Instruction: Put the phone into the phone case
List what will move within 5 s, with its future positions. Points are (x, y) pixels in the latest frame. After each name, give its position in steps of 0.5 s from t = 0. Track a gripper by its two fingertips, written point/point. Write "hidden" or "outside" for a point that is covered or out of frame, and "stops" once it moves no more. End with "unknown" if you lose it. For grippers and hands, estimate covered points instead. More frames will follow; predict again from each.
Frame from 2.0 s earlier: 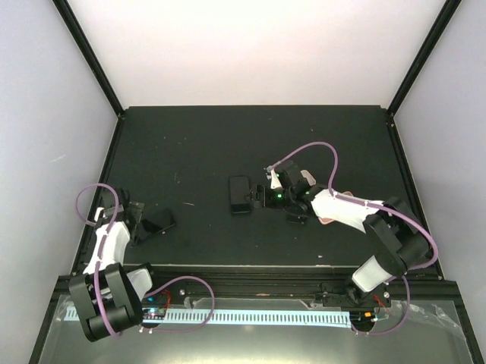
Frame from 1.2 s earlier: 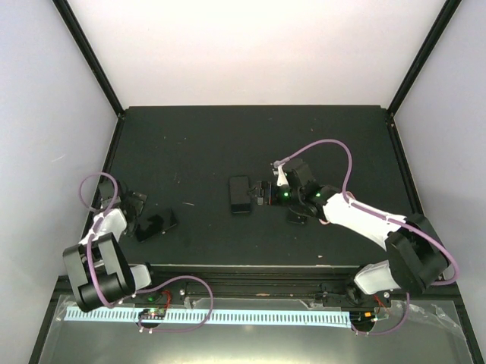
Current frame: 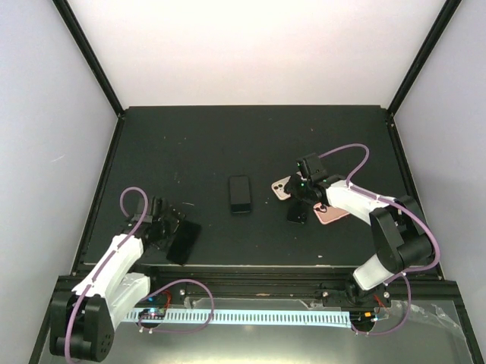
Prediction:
cream-pink phone case: (293, 185) (292, 184) (288, 183) (273, 193) (246, 213) (244, 231) (244, 234) (244, 234) (245, 231) (249, 222) (251, 220)
left gripper: (183, 218)/(166, 246) (183, 218)/(164, 246) (185, 217)/(170, 237) (193, 213)/(184, 225) (202, 204)/(199, 212) (207, 205)/(203, 212) (211, 206)/(207, 213) (209, 204)/(204, 213) (198, 209)/(192, 219) (190, 221)/(179, 232) (191, 227)/(179, 240)
right gripper: (287, 184)/(289, 195) (289, 185)/(291, 195) (290, 185)/(291, 194) (279, 193)/(280, 200) (257, 208)/(262, 214) (252, 224)/(258, 229) (248, 226)/(257, 234) (246, 235)/(250, 248) (248, 237)/(253, 251) (256, 224)/(260, 238) (244, 225)/(247, 237)

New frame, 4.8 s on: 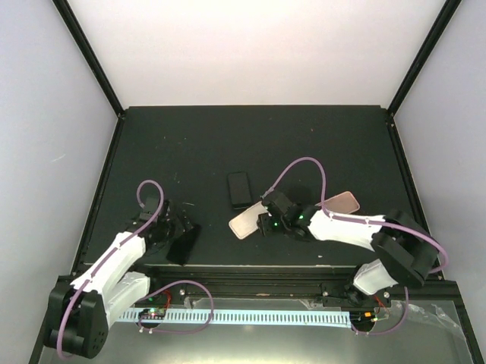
bare black phone: (184, 243) (188, 246) (191, 248) (191, 248) (196, 242) (201, 237) stops
left gripper: (192, 226)/(181, 237) (191, 227)/(176, 244) (189, 230)/(172, 249) (190, 231)/(173, 248) (193, 223)/(181, 243) (196, 222)/(185, 239) (204, 221)/(199, 235) (211, 221)/(208, 236) (214, 224)/(212, 240) stops
right gripper: (258, 220)/(262, 232) (227, 231)/(230, 242) (206, 240)/(209, 251) (202, 240)/(204, 249) (204, 228)/(205, 235) (212, 221)/(213, 230) (230, 211)/(231, 223) (244, 208)/(246, 223) (248, 209)/(250, 224) (248, 212)/(250, 225) (249, 214)/(252, 225)

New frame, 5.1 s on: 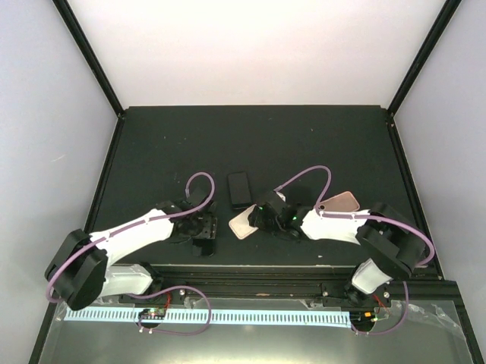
bare black phone: (204, 235) (205, 234) (207, 234) (208, 234) (209, 234) (214, 237) (222, 237) (231, 236) (234, 236) stops
cream-pink phone case: (251, 220) (251, 220) (251, 220) (250, 220) (244, 225) (236, 238) stops
left gripper: (216, 221)/(213, 237) (215, 219)/(213, 236) (218, 225)/(217, 232) (218, 225)/(217, 231) (218, 226)/(217, 233) (223, 230)/(221, 235) (232, 230)/(230, 235) (241, 232)/(238, 238) (244, 232)/(240, 239) stops
right gripper: (250, 215)/(252, 224) (254, 218)/(256, 225) (258, 221)/(259, 227) (254, 220)/(257, 227) (251, 223)/(252, 230) (244, 228)/(245, 237) (247, 229)/(248, 238) (260, 233)/(261, 245) (258, 233)/(259, 244) (254, 238)/(255, 245) (242, 244)/(244, 248)

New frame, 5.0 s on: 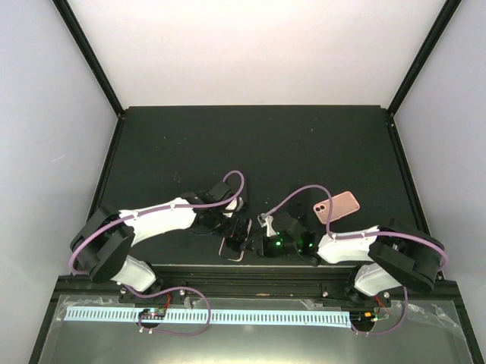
left gripper: (246, 234)/(242, 241) (245, 232)/(241, 239) (246, 231)/(242, 237) (234, 222)/(232, 227) (229, 230)/(227, 234) (227, 236)/(225, 239) (226, 238)/(224, 241) (231, 238)/(229, 241) stops
right gripper: (242, 243)/(244, 248) (238, 246)/(240, 249) (241, 243)/(243, 247) (237, 245)/(239, 248) (236, 243)/(238, 246) (235, 242)/(237, 245) (237, 242)/(239, 245) (246, 238)/(248, 242) (249, 231)/(250, 235) stops

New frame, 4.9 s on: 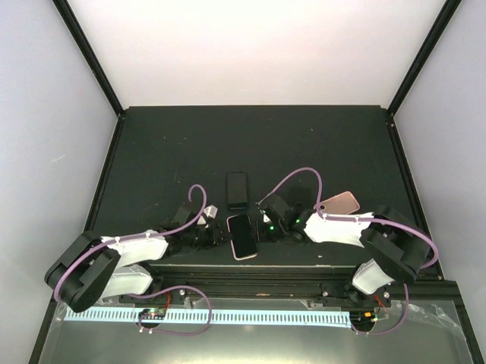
bare black phone: (242, 237) (240, 237) (239, 237) (237, 236) (229, 234) (225, 234) stops
cream-pink phone case: (242, 237) (240, 237) (239, 237) (237, 236) (229, 234) (225, 234) stops
left gripper: (232, 235)/(230, 238) (232, 235)/(230, 238) (231, 234)/(229, 237) (228, 236)/(227, 239) (224, 236)/(222, 240) (220, 233)/(218, 237) stops
right gripper: (251, 231)/(252, 236) (250, 232)/(251, 236) (246, 232)/(247, 236) (239, 228)/(241, 232) (230, 223)/(232, 227) (227, 223)/(229, 227) (225, 226)/(227, 230) stops

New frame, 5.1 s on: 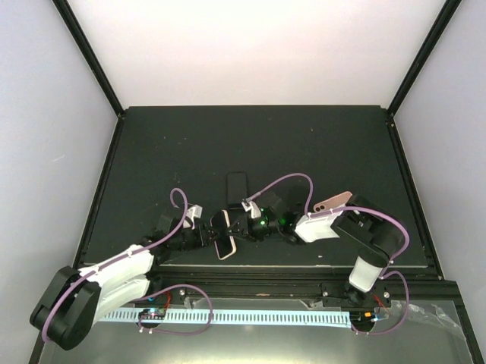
bare black phone: (222, 234) (227, 231) (227, 224) (227, 219) (228, 222) (229, 228) (230, 229) (232, 226) (231, 224) (232, 230) (235, 231)
cream-pink phone case: (223, 234) (228, 231) (227, 224) (227, 219) (228, 223) (229, 228) (230, 229) (232, 226) (231, 224) (232, 231) (235, 232)
left gripper: (219, 235)/(217, 239) (221, 234)/(219, 237) (224, 228)/(222, 231) (226, 224)/(223, 227) (226, 228)/(223, 230) (226, 233)/(223, 235) (226, 234)/(224, 236) (227, 231)/(225, 233) (229, 221)/(227, 223) (226, 208)/(223, 211) (228, 208)/(226, 211)
right gripper: (226, 229)/(229, 233) (234, 229)/(236, 232) (235, 225)/(237, 228) (235, 221)/(238, 224) (234, 217)/(237, 219) (233, 209)/(236, 211) (237, 209)/(239, 211) (237, 213)/(239, 215) (236, 222)/(239, 225) (238, 231)/(240, 234) (240, 234)/(242, 236)

